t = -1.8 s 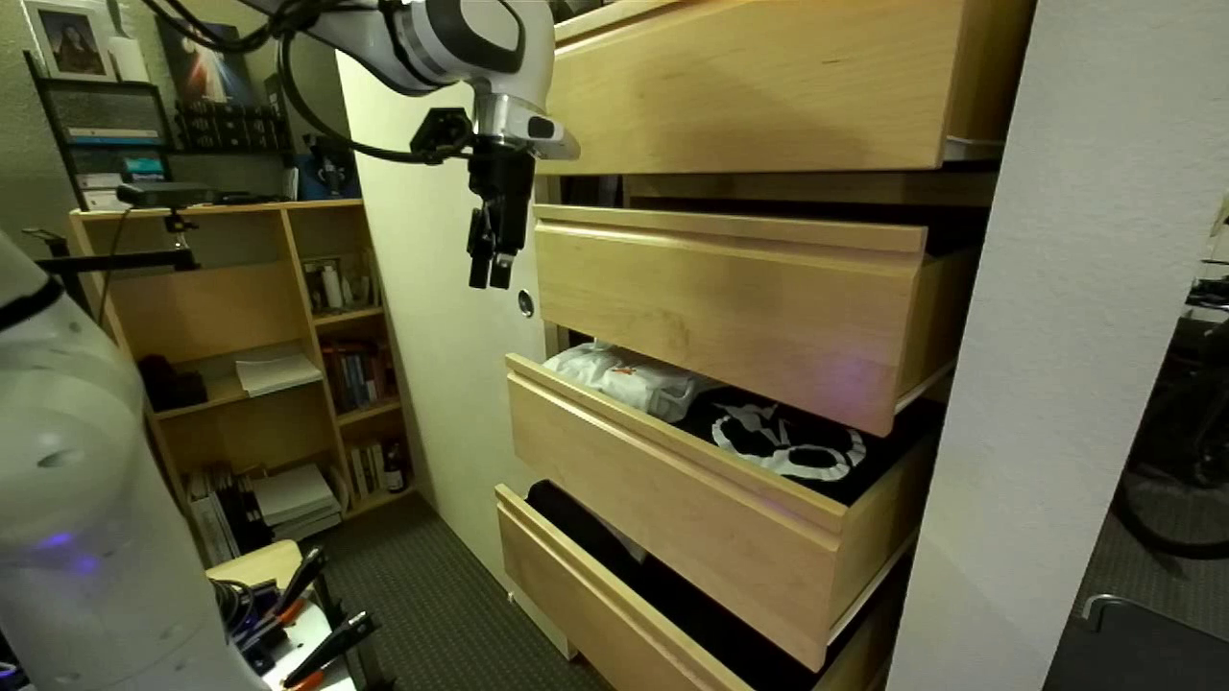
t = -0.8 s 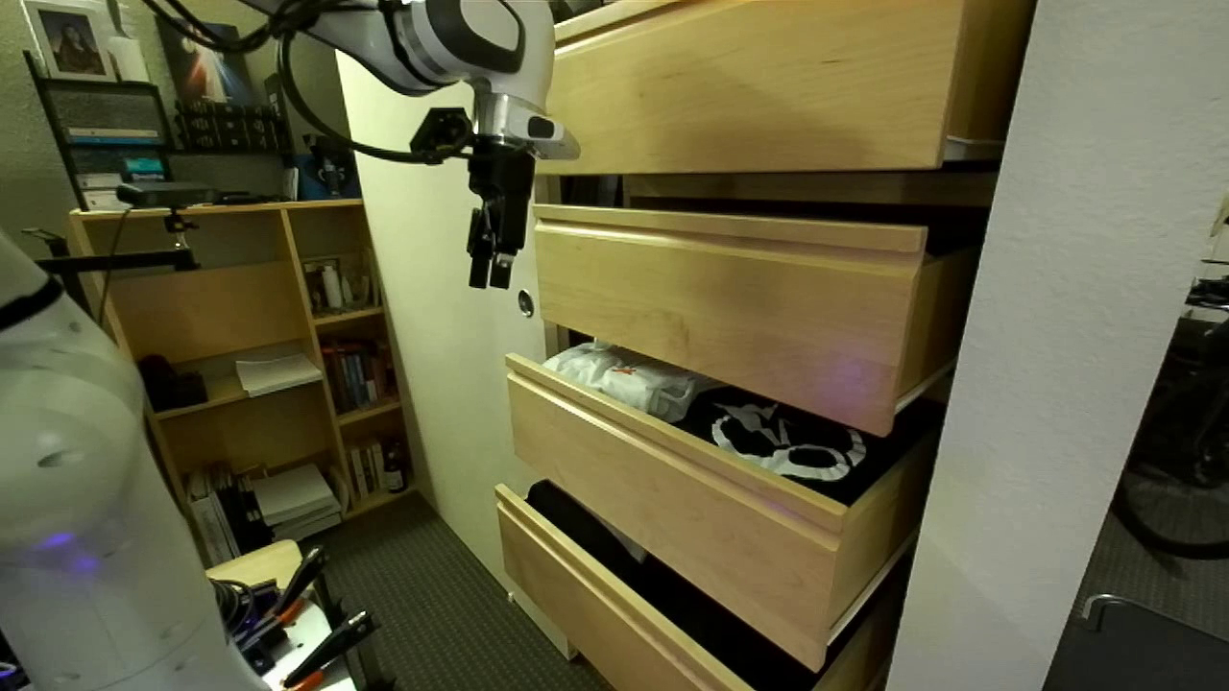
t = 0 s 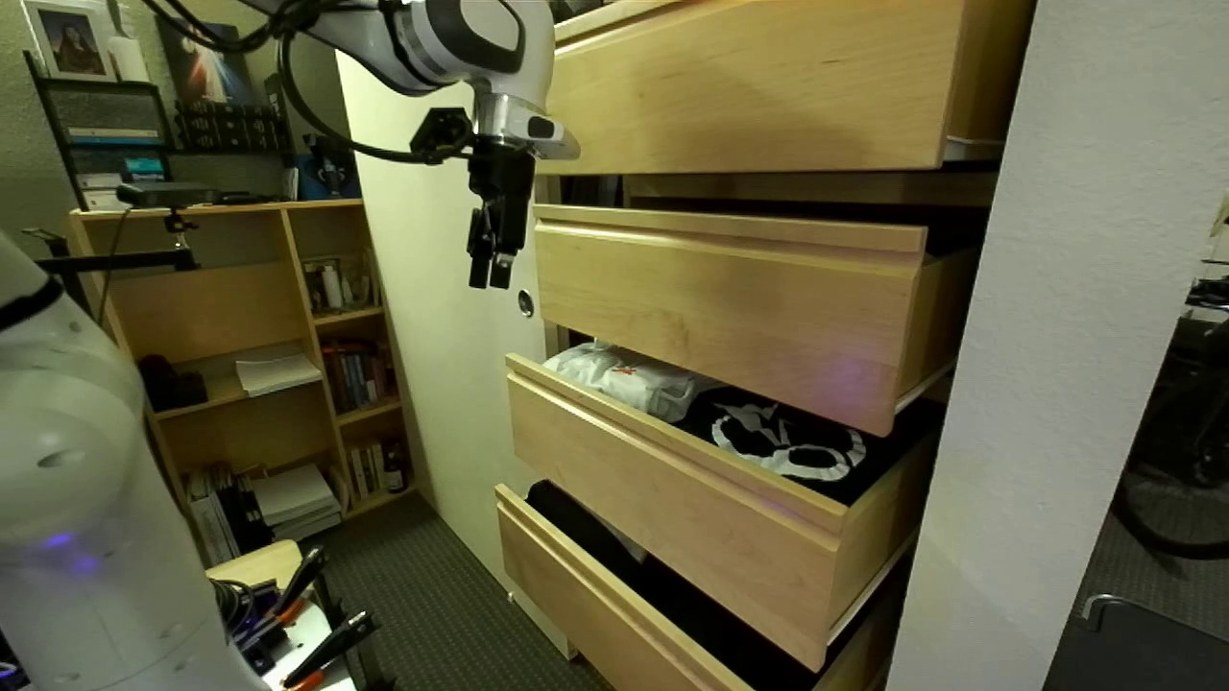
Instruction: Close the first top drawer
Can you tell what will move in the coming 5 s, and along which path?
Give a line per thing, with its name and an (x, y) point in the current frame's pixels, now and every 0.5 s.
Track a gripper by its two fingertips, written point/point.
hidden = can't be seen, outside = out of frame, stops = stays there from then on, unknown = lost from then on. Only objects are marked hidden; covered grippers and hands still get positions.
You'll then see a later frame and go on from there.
gripper: (499, 287)/(480, 289) (498, 287)/(480, 289) (495, 284)/(475, 286) (494, 270)/(471, 272) (381, 121)/(388, 140) (335, 121)/(337, 138) outside outside outside (278, 80)/(285, 108) (320, 267)/(290, 280)

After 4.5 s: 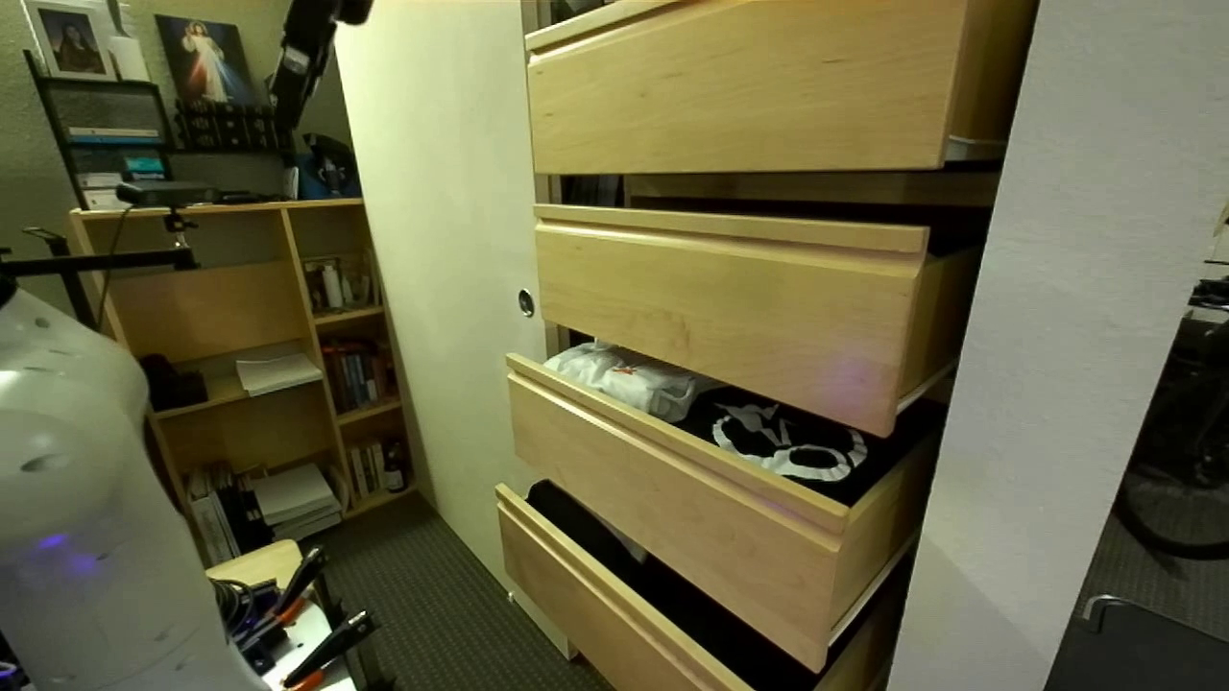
gripper: (282, 92)/(286, 119) (321, 276)/(289, 289) (324, 272)/(293, 285) (324, 271)/(293, 283) (230, 80)/(237, 117) stops

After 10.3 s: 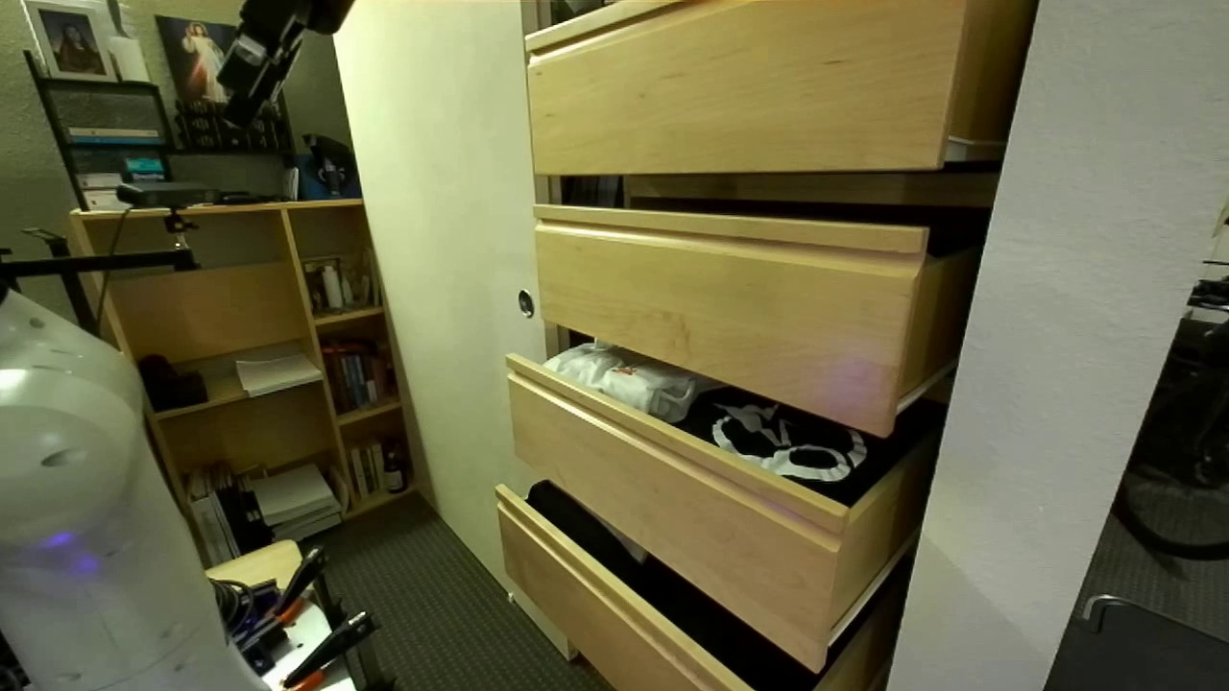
light wooden drawer: (764, 83) (764, 83) (764, 83) (764, 83) (764, 83) (764, 83) (764, 83) (765, 83) (780, 83) (792, 84) (796, 84)
gripper: (231, 88)/(236, 124) (267, 105)/(266, 137) (330, 134)/(318, 160) (411, 167)/(390, 190) (483, 190)/(457, 212) (530, 190)/(499, 209) (561, 186)/(527, 207) (590, 198)/(554, 219) (622, 205)/(585, 222) (663, 207)/(626, 223) (674, 208)/(636, 222)

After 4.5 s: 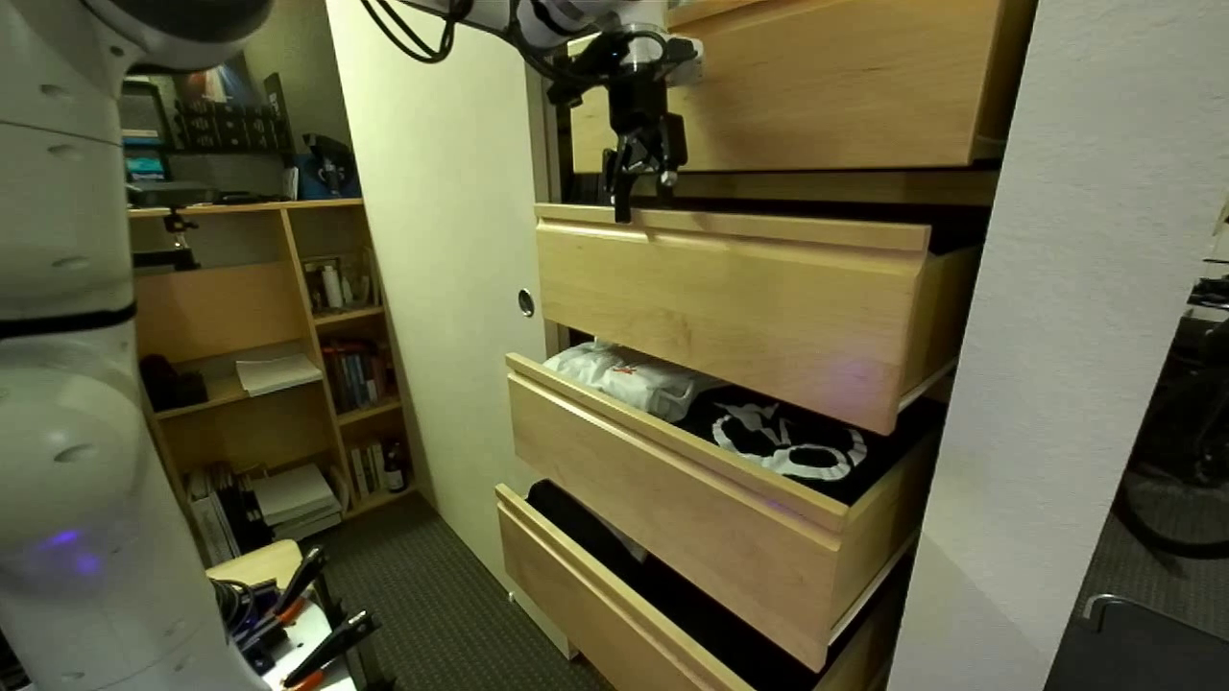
gripper: (665, 207)/(627, 223) (674, 209)/(636, 222) (630, 205)/(590, 212) (628, 203)/(588, 211) (628, 203)/(588, 211) (623, 174)/(583, 184) (630, 124)/(589, 138) (647, 121)/(605, 132) (659, 143)/(617, 152) (693, 144)/(651, 153) (705, 144)/(662, 153)

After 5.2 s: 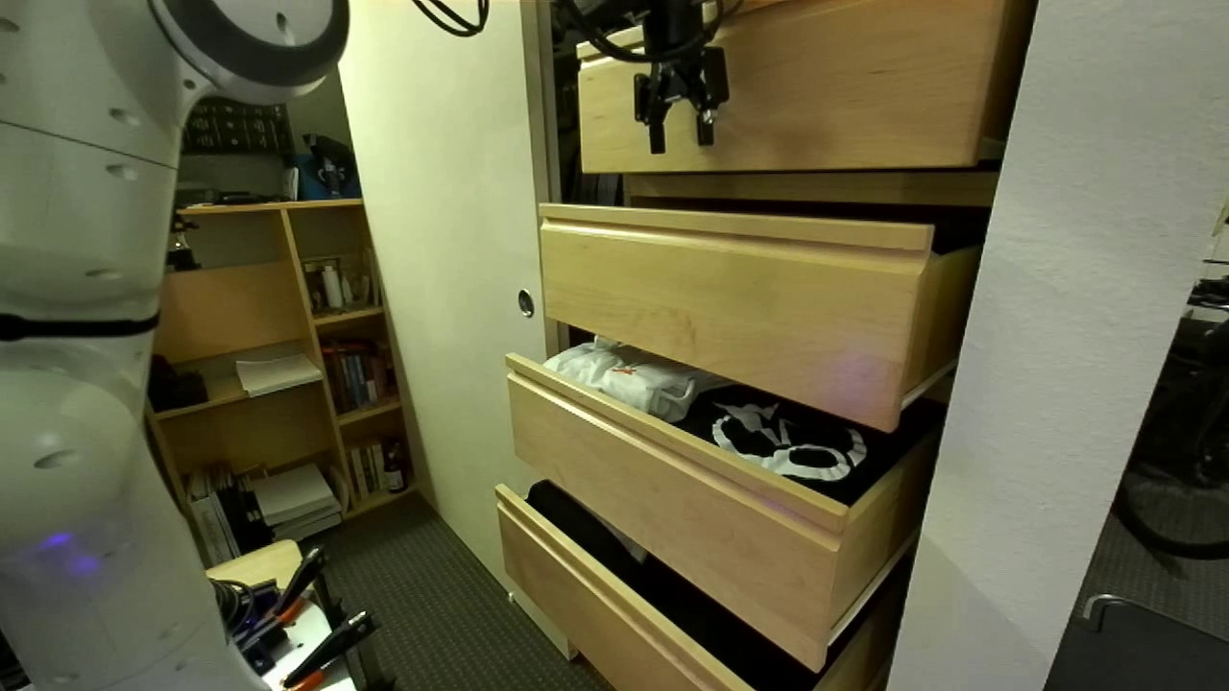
light wooden drawer: (801, 84) (801, 84) (802, 85) (810, 86) (818, 86) (829, 88) stops
gripper: (705, 145)/(662, 154) (716, 142)/(673, 151) (729, 134)/(683, 143) (743, 132)/(695, 142) (753, 128)/(706, 138) (771, 110)/(724, 121) (775, 103)/(727, 115) (714, 125)/(666, 135) (647, 93)/(596, 108) (590, 119)/(540, 132) (556, 174)/(507, 182)

